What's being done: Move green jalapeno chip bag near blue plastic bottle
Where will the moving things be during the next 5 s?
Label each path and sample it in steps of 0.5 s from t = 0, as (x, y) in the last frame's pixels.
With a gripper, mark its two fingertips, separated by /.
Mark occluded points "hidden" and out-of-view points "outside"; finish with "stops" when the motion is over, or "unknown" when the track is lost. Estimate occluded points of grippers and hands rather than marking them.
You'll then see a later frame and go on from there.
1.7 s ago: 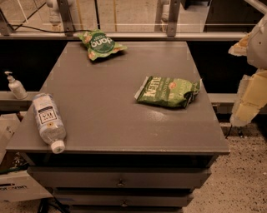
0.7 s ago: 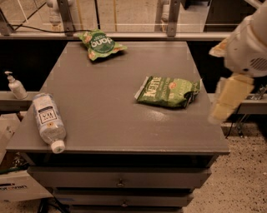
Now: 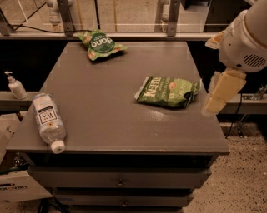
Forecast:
green Kettle jalapeno chip bag: (169, 92) (169, 92) (169, 92) (169, 92) (169, 92) (169, 92) (168, 90) (168, 89) (169, 86) (154, 82) (139, 78)
robot gripper with yellow fingers: (206, 113)/(207, 45) (191, 111)/(195, 49) (180, 112)/(188, 57) (173, 114)/(183, 66) (168, 114)/(179, 72) (167, 109)/(177, 74) (167, 103)/(174, 79) (168, 95)/(172, 84) (168, 87)/(171, 82) (153, 82)/(156, 77) (138, 78)/(141, 73)

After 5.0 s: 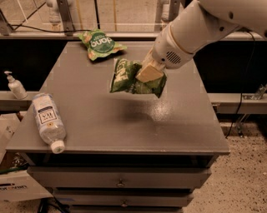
green Kettle jalapeno chip bag: (139, 78) (118, 88) (100, 99) (93, 110) (91, 116) (89, 115) (90, 116) (93, 116) (97, 113) (95, 112) (94, 112)
robot gripper with yellow fingers: (138, 78)/(141, 73) (118, 87)/(121, 82) (99, 99)/(102, 94) (93, 110)/(96, 105) (90, 116)/(93, 110) (88, 115)/(90, 109) (88, 116)/(91, 110) (90, 123)/(95, 107) (91, 138)/(102, 94) (96, 134)/(109, 84) (106, 126)/(119, 75)

